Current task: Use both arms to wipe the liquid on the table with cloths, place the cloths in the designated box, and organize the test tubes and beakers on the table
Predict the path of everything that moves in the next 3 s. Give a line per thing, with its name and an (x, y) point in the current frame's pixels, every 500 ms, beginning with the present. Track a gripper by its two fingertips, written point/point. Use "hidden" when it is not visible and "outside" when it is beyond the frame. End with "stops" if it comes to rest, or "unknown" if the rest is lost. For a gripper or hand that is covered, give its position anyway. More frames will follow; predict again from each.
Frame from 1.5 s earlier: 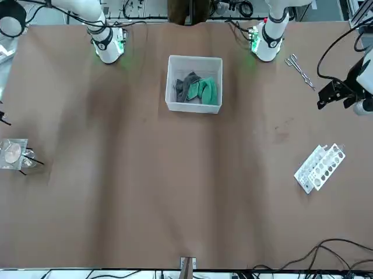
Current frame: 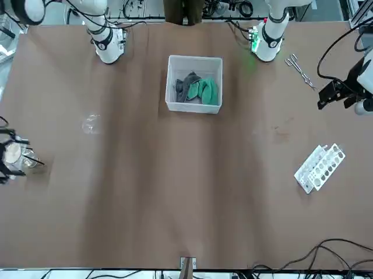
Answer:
left gripper: (29, 142)/(25, 174) (71, 158)/(65, 187) (87, 159)/(76, 187) (76, 152)/(58, 176) (62, 138)/(38, 150) (50, 106)/(23, 109) (51, 108)/(24, 107)

